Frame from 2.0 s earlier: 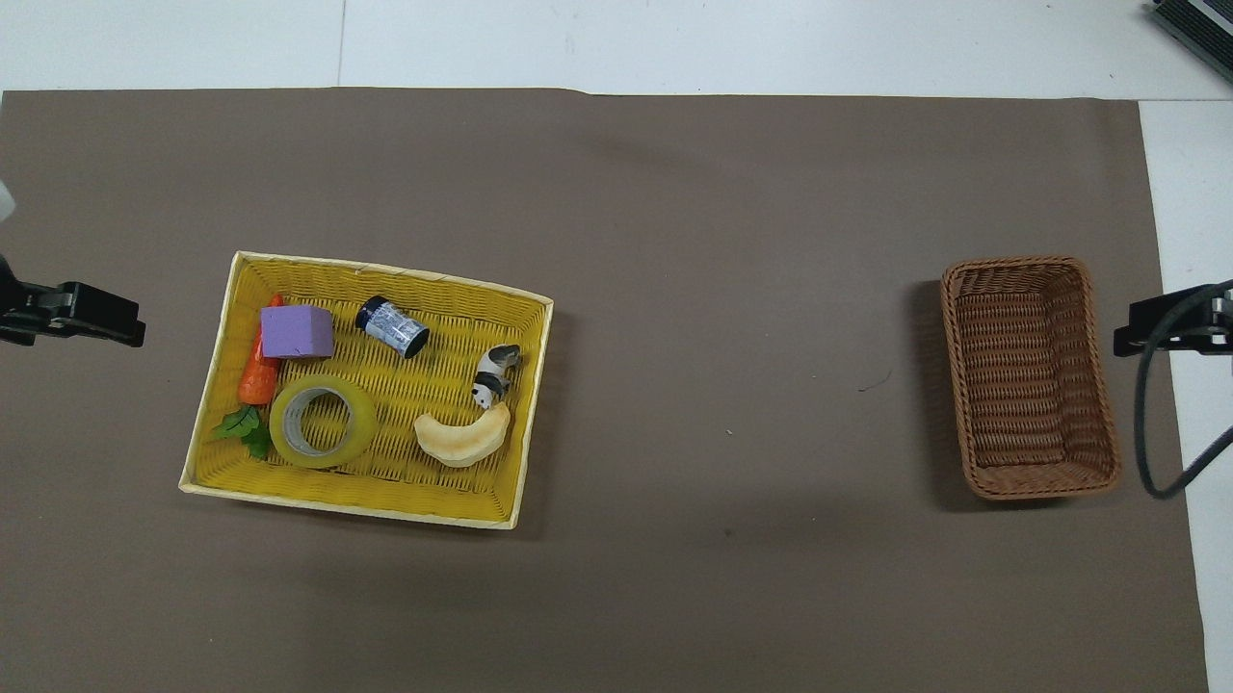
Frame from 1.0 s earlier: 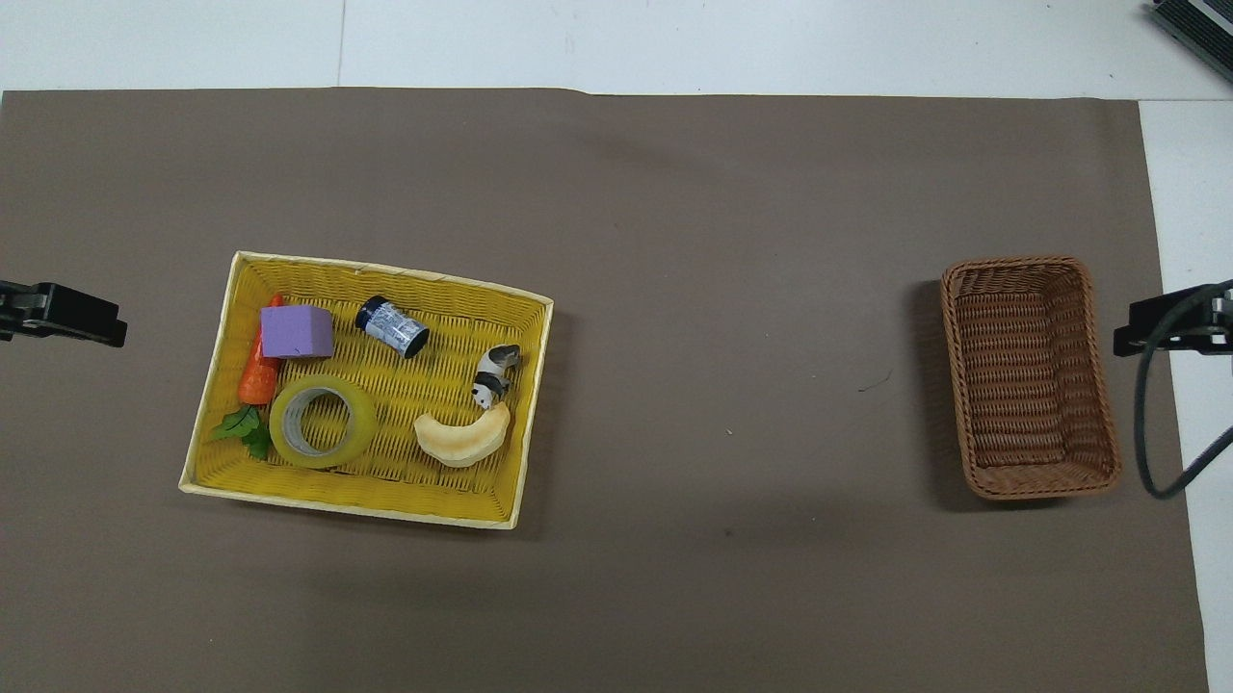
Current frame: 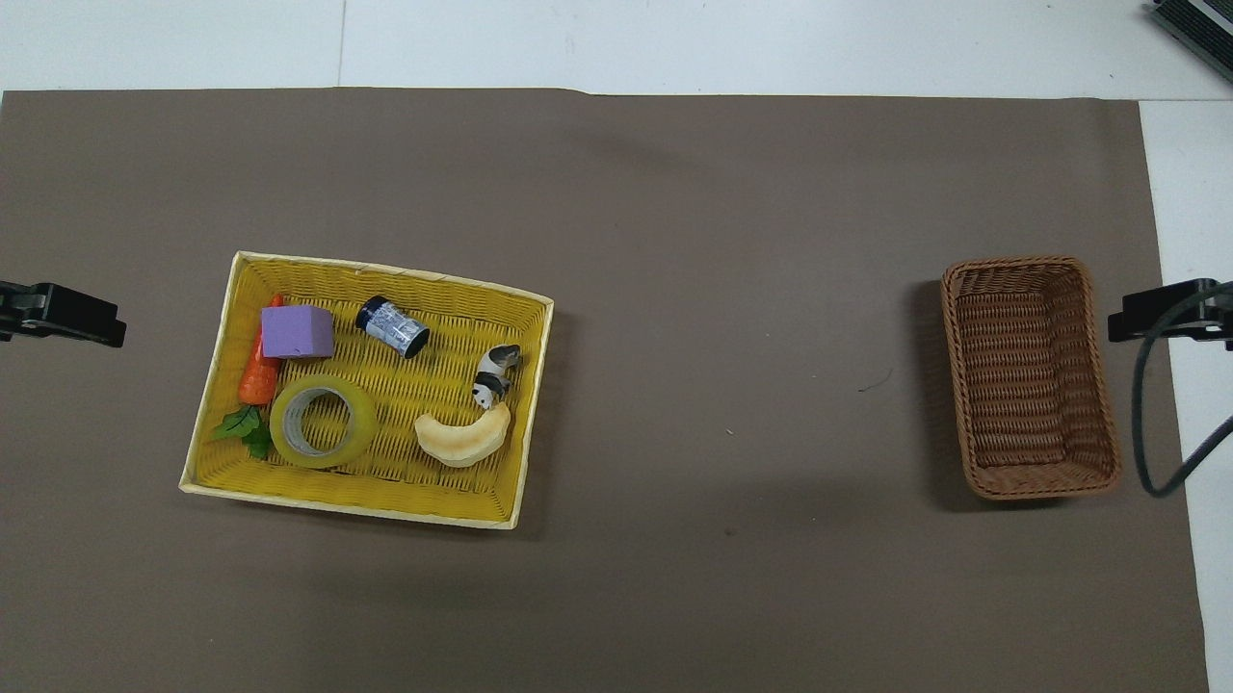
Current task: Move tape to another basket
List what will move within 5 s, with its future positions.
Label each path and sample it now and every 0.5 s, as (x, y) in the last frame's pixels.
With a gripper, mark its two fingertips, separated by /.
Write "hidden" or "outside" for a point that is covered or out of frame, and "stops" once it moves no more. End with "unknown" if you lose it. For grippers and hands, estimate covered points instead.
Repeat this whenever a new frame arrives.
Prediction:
yellow tape roll: (322, 422) (322, 422) (322, 422) (322, 422) (322, 422) (322, 422) (322, 422) (323, 423) (330, 439) (284, 411) (259, 390)
robot's left gripper: (110, 333)/(5, 327) (110, 332)/(4, 327) (109, 332)/(3, 327) (102, 334)/outside (155, 349)/(61, 335) (270, 365)/(189, 351) (332, 417)/(260, 401) (328, 431)/(261, 410) (318, 434)/(289, 424) (261, 408)/(243, 404) (214, 355)/(192, 357)
robot's right gripper: (1231, 335)/(1121, 326) (1231, 335)/(1121, 326) (1230, 336)/(1120, 327) (1227, 339)/(1118, 330) (1226, 342)/(1117, 333) (1224, 344)/(1115, 335) (1225, 346)/(1116, 337) (1225, 347)/(1116, 338) (1225, 347)/(1116, 338) (1223, 349)/(1114, 340) (1097, 360)/(1002, 359)

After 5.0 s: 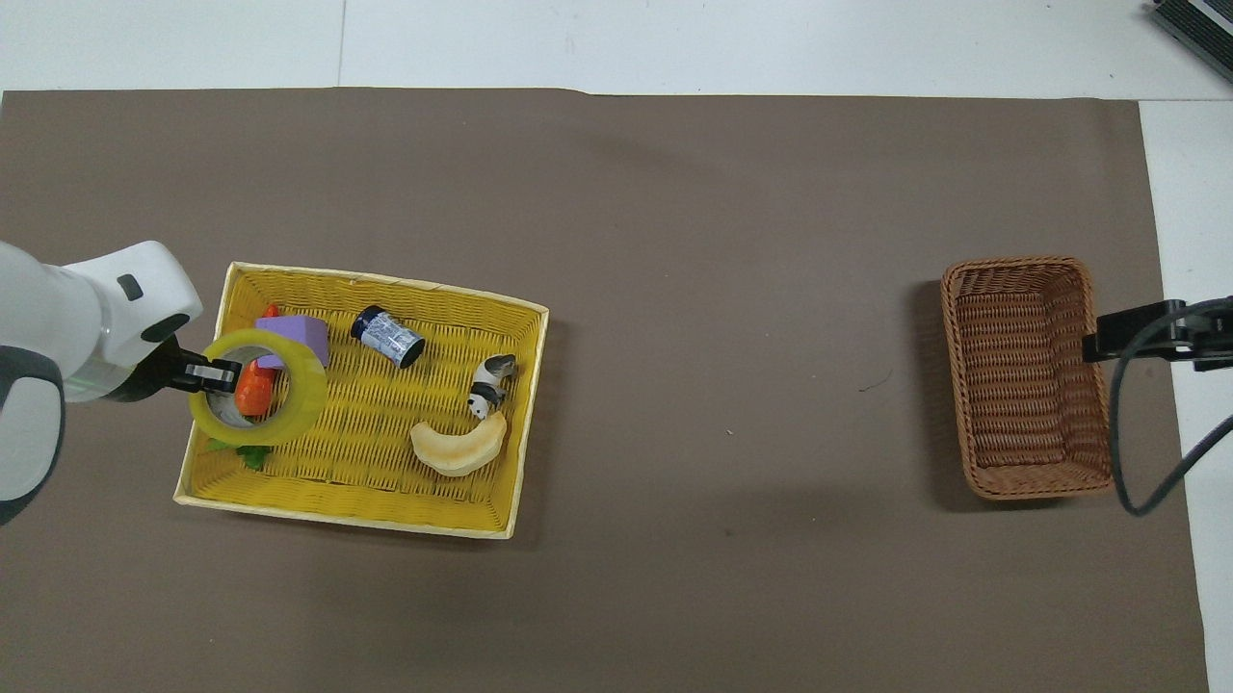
yellow tape roll: (258, 389) (297, 351) (554, 385) (643, 397) (704, 386) (728, 380) (766, 347) (828, 325) (1016, 295) (1009, 361) (1017, 373)
robot's left gripper: (216, 355)/(193, 357) (380, 375)/(359, 379) (536, 391)/(516, 395) (639, 407)/(619, 411) (678, 389)/(657, 394) (698, 367)/(646, 383) (576, 328)/(494, 361) (400, 308)/(315, 326) (276, 298)/(187, 305) (248, 312)/(156, 311) (160, 312)/(59, 311)
robot's right gripper: (1085, 360)/(990, 361) (882, 352)/(800, 360) (779, 365)/(708, 356) (762, 368)/(695, 351) (757, 378)/(712, 368) (767, 377)/(760, 375) (804, 351)/(804, 351) (944, 298)/(944, 298) (1044, 312)/(1044, 312) (1026, 371)/(1026, 371) (1037, 379)/(1037, 379)

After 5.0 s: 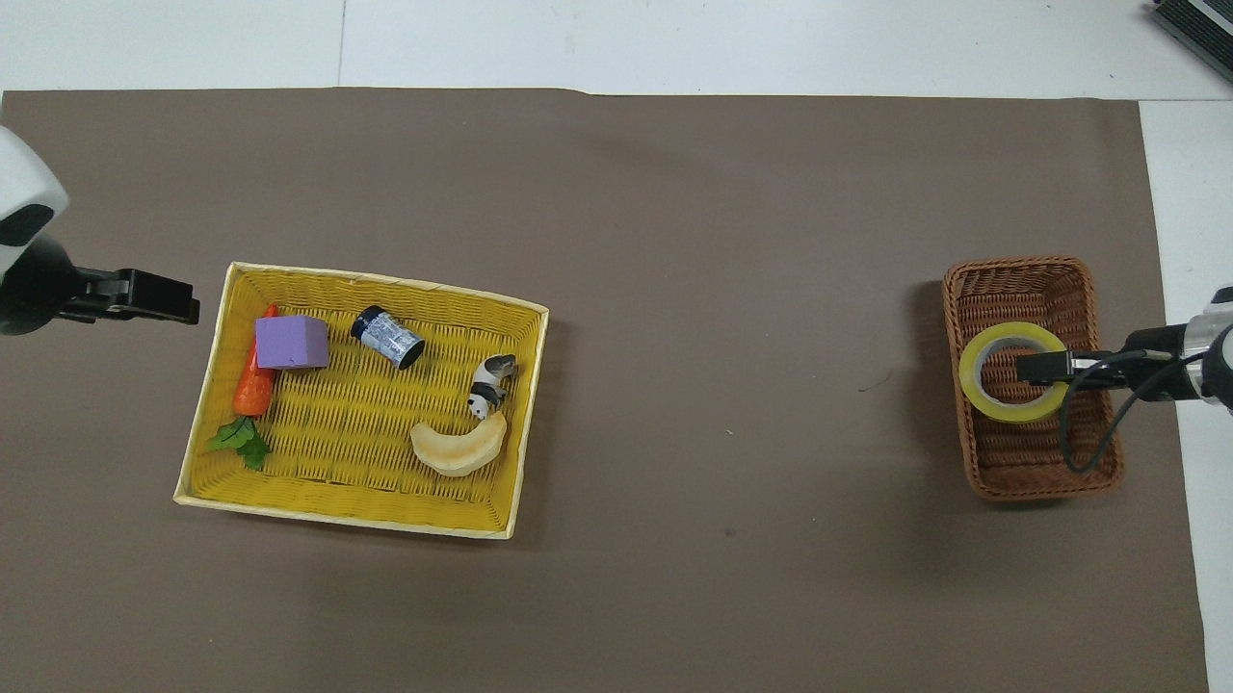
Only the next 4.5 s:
yellow tape roll: (1015, 372) (1037, 383) (1043, 377) (1052, 371) (1037, 387) stops
robot's left gripper: (167, 311)/(67, 311) (144, 311)/(38, 307) (123, 313)/(13, 310) (115, 313)/(4, 311) stops
robot's right gripper: (1035, 378)/(1035, 378) (1049, 386)/(1049, 386) (1068, 371)/(1068, 371) (1057, 390)/(1055, 390) (1089, 374)/(1054, 373) (1172, 294)/(1101, 293) (1132, 318)/(1042, 302) (1115, 356)/(1014, 332) (1204, 387)/(1091, 371) (1221, 361)/(1110, 348)

